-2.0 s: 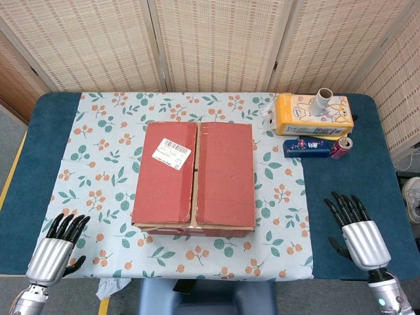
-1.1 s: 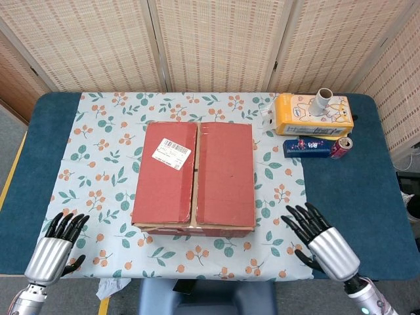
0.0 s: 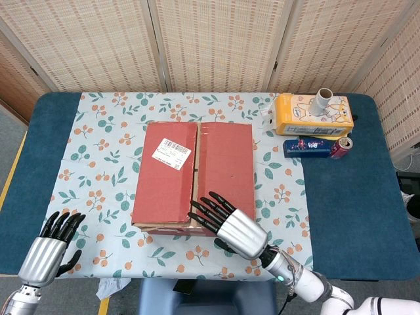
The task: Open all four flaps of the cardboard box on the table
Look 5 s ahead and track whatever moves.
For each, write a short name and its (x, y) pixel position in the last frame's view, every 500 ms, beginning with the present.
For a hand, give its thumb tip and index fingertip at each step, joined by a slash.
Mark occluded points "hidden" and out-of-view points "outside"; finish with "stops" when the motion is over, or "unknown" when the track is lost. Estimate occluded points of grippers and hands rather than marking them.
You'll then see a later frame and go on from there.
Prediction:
left robot hand: (80, 250)/(85, 215) (79, 251)/(83, 215) (75, 250)/(80, 214) (73, 250)/(76, 213) (71, 250)/(72, 213) (74, 251)/(77, 215) (93, 255)/(99, 220) (132, 255)/(148, 222) (165, 253)/(186, 222) (173, 230)/(190, 196) (179, 224)/(193, 191)
right robot hand: (215, 240)/(188, 213) (205, 234)/(177, 209) (199, 226)/(171, 201) (202, 221)/(173, 194) (240, 211)/(222, 181) (320, 223)/(324, 190) (335, 232)/(341, 199) (343, 239)/(348, 204) (350, 242)/(357, 207) (352, 240)/(360, 205) (355, 241)/(363, 205)

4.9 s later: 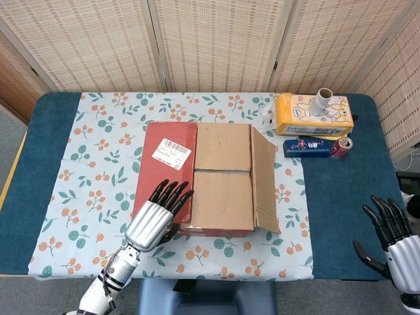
left robot hand: (178, 224)/(193, 191) (180, 224)/(195, 190) (181, 223)/(196, 190) (175, 219)/(190, 177) (154, 203)/(162, 162) (131, 195)/(133, 159) (90, 191)/(85, 154) (84, 228)/(84, 192) (76, 236)/(73, 201) (61, 233)/(51, 196) (50, 230)/(36, 193)
right robot hand: (354, 241)/(363, 205) (355, 240)/(364, 205) (354, 242)/(363, 206) (352, 241)/(359, 205) (350, 242)/(356, 206) (347, 242)/(352, 207) (341, 240)/(344, 204) (305, 224)/(296, 188) (267, 199)/(251, 164) (237, 181)/(220, 149) (222, 170)/(205, 144)

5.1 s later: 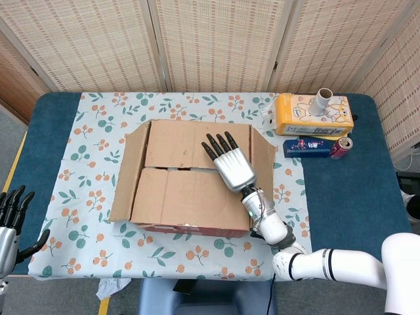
red cardboard box: (195, 178) (195, 178) (196, 177) (196, 177) (196, 170) (196, 168) (196, 176) stops
left robot hand: (48, 230)/(33, 192) (46, 229)/(31, 192) (43, 229)/(27, 192) (37, 228)/(18, 190) (25, 222)/(5, 186) (21, 219)/(0, 183) (26, 220)/(4, 183) (39, 220)/(22, 182) (43, 220)/(28, 182) stops
right robot hand: (220, 169)/(202, 143) (217, 165)/(200, 137) (214, 156)/(201, 116) (218, 133)/(203, 96) (223, 108)/(213, 70) (221, 99)/(213, 61) (212, 119)/(203, 81) (226, 169)/(213, 129) (228, 172)/(219, 135) (221, 175)/(212, 139) (222, 175)/(213, 139)

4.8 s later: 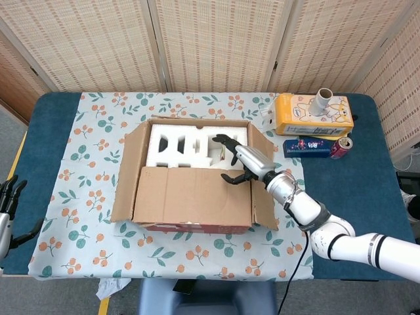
red cardboard box: (196, 176) (196, 176) (196, 176) (195, 176) (195, 177) (194, 180) (194, 185) (196, 192) (199, 193) (199, 190) (199, 188)
left robot hand: (43, 219)/(26, 180) (42, 218)/(26, 180) (41, 219)/(26, 180) (42, 220)/(27, 181) (43, 219)/(28, 182) (45, 220)/(29, 183) (47, 221)/(32, 185) (49, 222)/(36, 186) (50, 223)/(37, 187) (51, 224)/(39, 188) (52, 227)/(41, 189)
right robot hand: (221, 174)/(213, 138) (222, 176)/(214, 141) (224, 179)/(215, 144) (222, 181)/(212, 145) (218, 194)/(204, 152) (221, 227)/(202, 181) (236, 260)/(213, 214) (256, 274)/(234, 226) (268, 280)/(245, 236) (281, 275)/(257, 236) (307, 246)/(291, 210)

